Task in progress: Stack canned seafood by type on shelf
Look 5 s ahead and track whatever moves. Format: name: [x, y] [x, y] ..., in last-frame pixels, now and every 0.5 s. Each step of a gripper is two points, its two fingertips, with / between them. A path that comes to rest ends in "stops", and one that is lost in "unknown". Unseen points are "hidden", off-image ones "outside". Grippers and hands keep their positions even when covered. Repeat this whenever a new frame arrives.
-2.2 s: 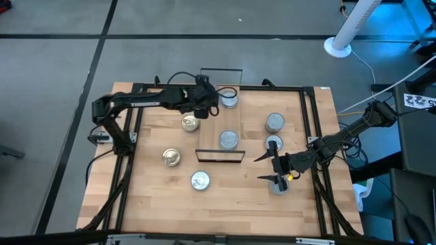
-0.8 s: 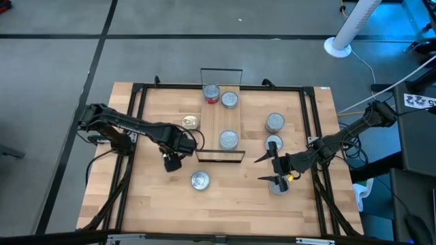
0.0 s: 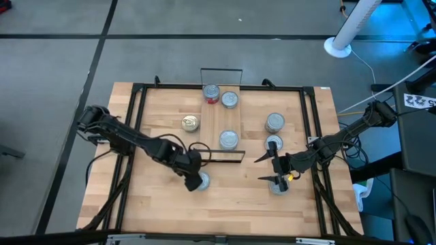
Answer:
silver-lidded can: [200, 181] [200, 181] [200, 181] [201, 182] [203, 187] [205, 189] [203, 192] [205, 191] [210, 188] [214, 188] [217, 189]
robot's left gripper: [193, 174]/[197, 179] [190, 175]/[194, 180] [191, 175]/[196, 180] [193, 177]/[195, 180] [197, 180]/[197, 180] [198, 183]/[198, 183] [197, 186]/[197, 186] [198, 184]/[198, 184] [205, 181]/[205, 181] [207, 181]/[207, 181] [210, 182]/[210, 182]
robot's right gripper: [258, 178]/[254, 163] [257, 186]/[252, 170] [250, 191]/[245, 176] [244, 192]/[240, 178] [238, 191]/[234, 178] [235, 190]/[231, 177] [235, 189]/[232, 177] [234, 190]/[231, 177] [229, 189]/[226, 179] [226, 193]/[221, 184] [226, 193]/[222, 185]

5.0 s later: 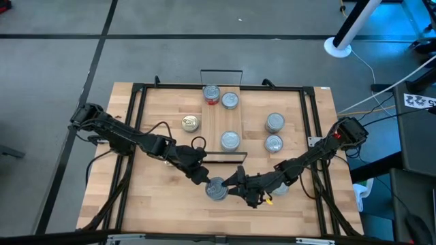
silver-lidded can: [217, 189] [217, 190] [217, 191] [218, 190] [225, 174] [235, 135] [240, 107] [236, 99] [232, 97] stops
robot's left gripper: [210, 182]/[210, 182] [210, 182]/[210, 182] [207, 183]/[209, 186] [204, 179]/[205, 182] [198, 153]/[198, 156] [197, 136]/[198, 140] [197, 133]/[197, 138] stops
robot's right gripper: [226, 193]/[222, 185] [224, 191]/[223, 187] [224, 191]/[222, 187] [225, 192]/[223, 187] [231, 184]/[231, 178] [244, 136]/[245, 130] [246, 108]/[246, 103] [241, 99]/[241, 94] [237, 101]/[236, 96] stops

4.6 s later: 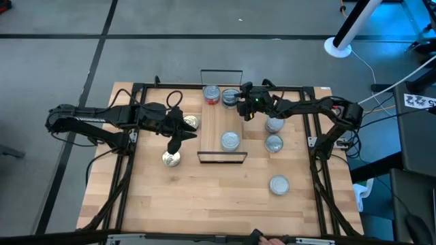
robot's left gripper: [197, 131]/[197, 136] [197, 131]/[197, 136] [197, 131]/[197, 136] [197, 131]/[197, 136] [197, 131]/[197, 136] [197, 131]/[197, 136] [197, 131]/[197, 136] [187, 139]/[189, 144] [163, 143]/[166, 146] [161, 151]/[165, 153] [165, 155]/[169, 158]
robot's right gripper: [236, 101]/[235, 96] [237, 103]/[236, 95] [238, 101]/[238, 93] [237, 102]/[237, 94] [238, 101]/[238, 93] [241, 101]/[241, 92] [248, 97]/[248, 89] [253, 101]/[256, 92] [244, 138]/[243, 128] [245, 163]/[242, 154] [240, 173]/[236, 165]

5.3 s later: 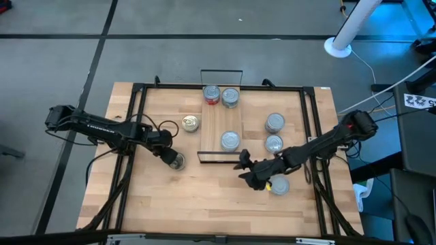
gold-lidded can with colourful label: [176, 161] [180, 164] [185, 174] [192, 181] stops
robot's left gripper: [170, 157]/[171, 158] [174, 159]/[174, 159] [177, 170]/[177, 170] [188, 180]/[188, 180] [190, 182]/[190, 182] [189, 174]/[189, 174] [188, 172]/[188, 172] [188, 171]/[190, 176] [186, 172]/[188, 181] [191, 177]/[194, 186] [187, 176]/[194, 186]
robot's right gripper: [238, 176]/[234, 169] [229, 181]/[225, 173] [225, 188]/[221, 181] [224, 195]/[221, 189] [214, 196]/[211, 190] [212, 193]/[209, 188] stops

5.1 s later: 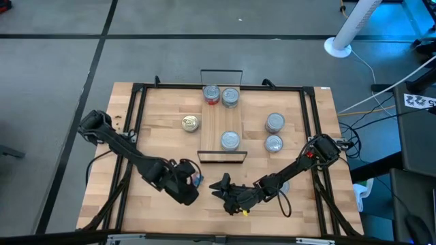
gold-lidded can with colourful label: [195, 180] [195, 180] [195, 180] [195, 180] [194, 179] [198, 170] [203, 140] [203, 115] [204, 111] stops
robot's left gripper: [188, 177]/[195, 187] [189, 177]/[196, 188] [191, 177]/[198, 187] [192, 175]/[198, 186] [189, 175]/[192, 183] [198, 176]/[200, 186] [196, 136]/[198, 146] [198, 108]/[199, 118] [201, 112]/[200, 120] [207, 111]/[206, 119] [193, 106]/[192, 115]
robot's right gripper: [212, 192]/[209, 185] [212, 192]/[209, 185] [212, 192]/[209, 185] [212, 187]/[211, 180] [218, 184]/[219, 176] [230, 184]/[232, 176] [243, 179]/[245, 169] [259, 166]/[261, 155] stops

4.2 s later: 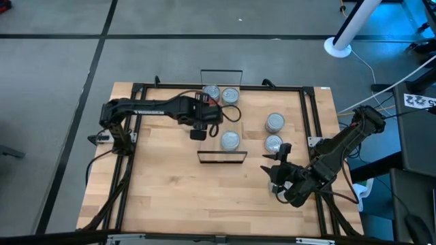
gold-lidded can with colourful label: [205, 112] [206, 113] [206, 115] [207, 116] [208, 118] stops
robot's left gripper: [206, 112]/[205, 120] [201, 113]/[199, 121] [195, 108]/[195, 116] [205, 116]/[203, 123] [207, 120]/[203, 126] [209, 120]/[205, 127] [209, 119]/[205, 128] [211, 120]/[208, 131] [209, 117]/[207, 129] [189, 122]/[188, 133] [185, 127]/[183, 135]

